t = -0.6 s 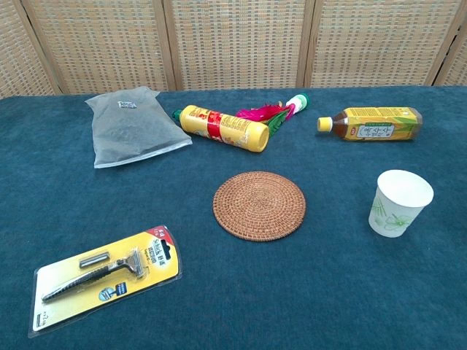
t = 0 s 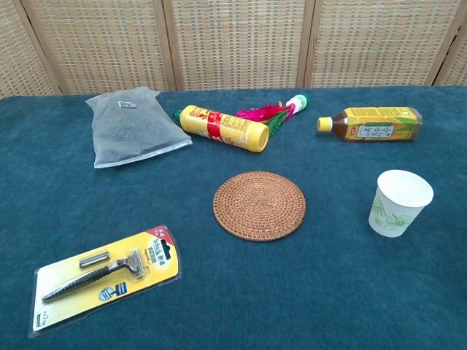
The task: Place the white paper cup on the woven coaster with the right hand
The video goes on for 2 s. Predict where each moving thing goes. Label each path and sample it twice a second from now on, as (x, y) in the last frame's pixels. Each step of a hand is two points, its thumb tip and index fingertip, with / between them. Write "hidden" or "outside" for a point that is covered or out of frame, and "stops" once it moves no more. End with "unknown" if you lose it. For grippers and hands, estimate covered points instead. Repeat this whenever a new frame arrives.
white paper cup: (399, 202) (399, 202) (395, 200) (344, 183) (279, 177)
right robot hand: outside (437, 223)/(377, 148) (402, 218)/(362, 167) (344, 192)/(318, 158) (277, 186)/(255, 155)

